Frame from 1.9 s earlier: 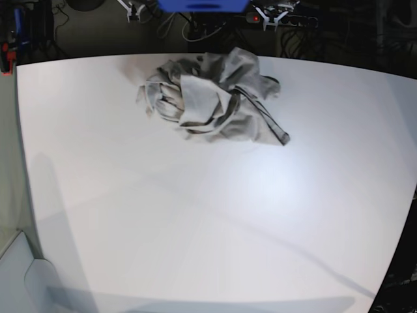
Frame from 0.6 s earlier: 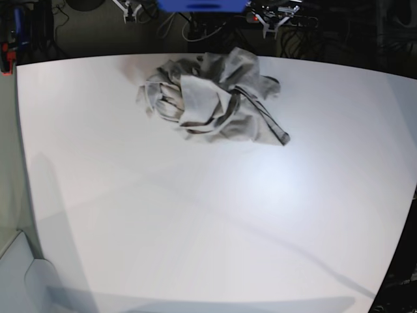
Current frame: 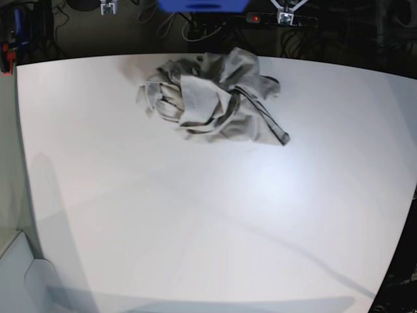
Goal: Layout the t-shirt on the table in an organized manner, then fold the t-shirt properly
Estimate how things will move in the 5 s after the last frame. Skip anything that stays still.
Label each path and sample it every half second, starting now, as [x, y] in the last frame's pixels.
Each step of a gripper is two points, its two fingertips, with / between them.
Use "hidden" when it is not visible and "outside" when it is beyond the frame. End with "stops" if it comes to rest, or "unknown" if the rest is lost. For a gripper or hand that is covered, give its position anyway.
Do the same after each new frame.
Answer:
grey t-shirt: [212, 99] [212, 99] [212, 99] [212, 99] [212, 99] [212, 100] [207, 104] [184, 125] [152, 146] [149, 143] [145, 144]
robot's left gripper: [278, 3]/[278, 3] [298, 32]/[298, 32] [303, 40]/[303, 40] [307, 46]/[307, 46] [308, 46]/[307, 46] [307, 44]/[307, 44] [307, 45]/[307, 44] [307, 45]/[307, 45] [307, 45]/[307, 45] [305, 53]/[305, 53] [297, 112]/[268, 115]
robot's right gripper: outside [78, 36]/[77, 36] [120, 71]/[119, 71] [151, 82]/[135, 86] [175, 69]/[155, 77] [173, 80]/[153, 87] [147, 99]/[146, 100] [86, 204]/[85, 204] [58, 238]/[57, 237] [60, 206]/[35, 196] [59, 163]/[34, 154]

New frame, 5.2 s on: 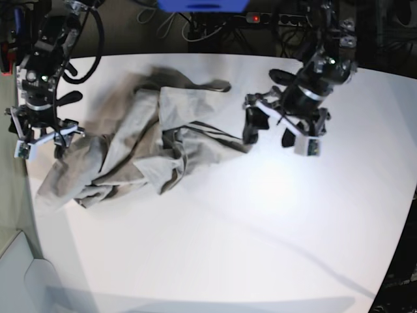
grey t-shirt: [143, 145] [143, 145] [143, 145] [143, 145] [143, 145] [143, 145] [143, 145] [143, 145] [161, 148] [184, 152] [207, 156]
robot's left gripper: [278, 145]/[245, 140] [192, 172]/[159, 148] [177, 183]/[149, 158] [176, 180]/[149, 155] [165, 171]/[165, 171] [193, 190]/[192, 190] [191, 186]/[154, 161] [183, 180]/[152, 152] [171, 166]/[170, 165] [228, 205]/[227, 205] [340, 225]/[339, 226]

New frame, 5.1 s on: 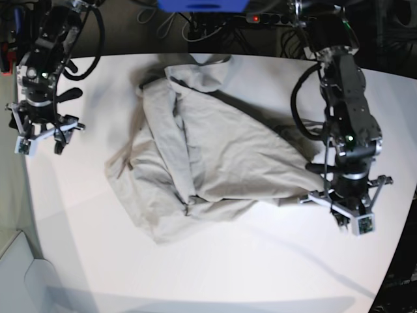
grey t-shirt: [211, 156] [211, 156] [211, 156] [211, 156] [211, 156] [213, 156] [220, 152] [232, 144] [238, 140] [238, 140] [235, 138]
robot's left gripper: [340, 223]/[339, 223] [365, 233]/[325, 241] [352, 147]/[312, 154] [373, 121]/[337, 131] [357, 135]/[321, 144] [351, 131]/[317, 140] [348, 133]/[347, 133] [354, 121]/[352, 121] [357, 115]/[355, 115] stops
robot's right gripper: [60, 153]/[36, 144] [62, 146]/[37, 138] [88, 132]/[62, 128] [95, 134]/[69, 130] [94, 133]/[67, 129] [94, 133]/[67, 129] [97, 133]/[71, 130] [158, 177]/[129, 184] [168, 170]/[142, 178] [168, 179]/[150, 184] [148, 187]/[147, 187]

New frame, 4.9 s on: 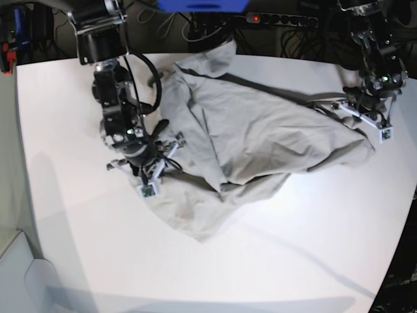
grey t-shirt: [238, 140] [239, 134] [250, 130] [268, 119] stops
robot's left gripper: [357, 118]/[355, 118] [380, 111]/[378, 112] outside/[416, 111] [395, 117]/[394, 117] [392, 108]/[390, 109] [389, 101]/[387, 102] [393, 91]/[372, 103] outside outside outside/[413, 121] [415, 114]/[415, 114]
robot's right gripper: [161, 175]/[160, 175] [101, 219]/[100, 219] [62, 242]/[61, 242] [87, 205]/[87, 204] [181, 176]/[180, 176] [202, 140]/[201, 141] [195, 145]/[194, 145] [193, 146]/[193, 146] [190, 146]/[190, 146] [190, 146]/[189, 146] [187, 147]/[186, 147]

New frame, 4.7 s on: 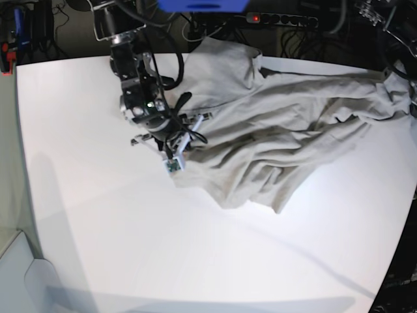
grey t-shirt: [269, 119] [269, 120] [268, 122] [268, 124] [268, 124] [266, 125] [266, 127] [269, 139] [272, 150] [276, 153] [279, 150]
robot's left gripper: outside/[416, 117] outside outside outside/[416, 139] [416, 106]/[414, 134] [411, 117]/[406, 139] [409, 140]/[409, 141] outside [396, 158]/[396, 159] [383, 101]/[382, 102] [378, 75]/[374, 85]
robot's right gripper: [187, 147]/[186, 147] [187, 148]/[186, 148] [185, 155]/[184, 155] [184, 155]/[183, 155] [182, 155]/[181, 156] [182, 156]/[181, 156] [178, 157]/[178, 157] [134, 168]/[133, 168] [108, 167]/[107, 167] [113, 167]/[113, 167] [158, 154]/[158, 154]

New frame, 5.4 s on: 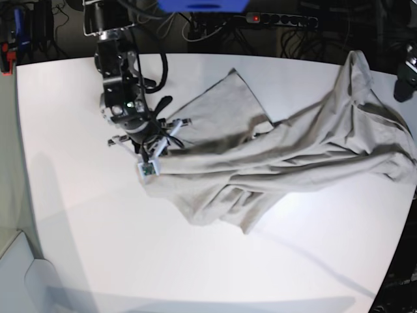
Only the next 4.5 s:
grey t-shirt: [279, 150] [248, 145] [216, 140] [211, 139] [205, 139] [201, 138] [202, 138] [204, 136] [207, 134] [210, 132]
robot's left gripper: [405, 84]/[401, 100] [390, 119]/[388, 134] [372, 136]/[369, 151] [363, 125]/[363, 142] [332, 108]/[325, 125] [327, 120]/[318, 140] [323, 117]/[321, 120] [347, 106]/[346, 106] [361, 97]/[360, 97] [357, 74]/[356, 74]
robot's right gripper: [165, 153]/[164, 154] [155, 153]/[154, 154] [73, 140]/[72, 140] [63, 151]/[63, 151] [92, 144]/[91, 144] [99, 138]/[98, 138] [100, 134]/[99, 134] [103, 138]/[102, 138] [137, 149]/[136, 149] [142, 145]/[141, 146]

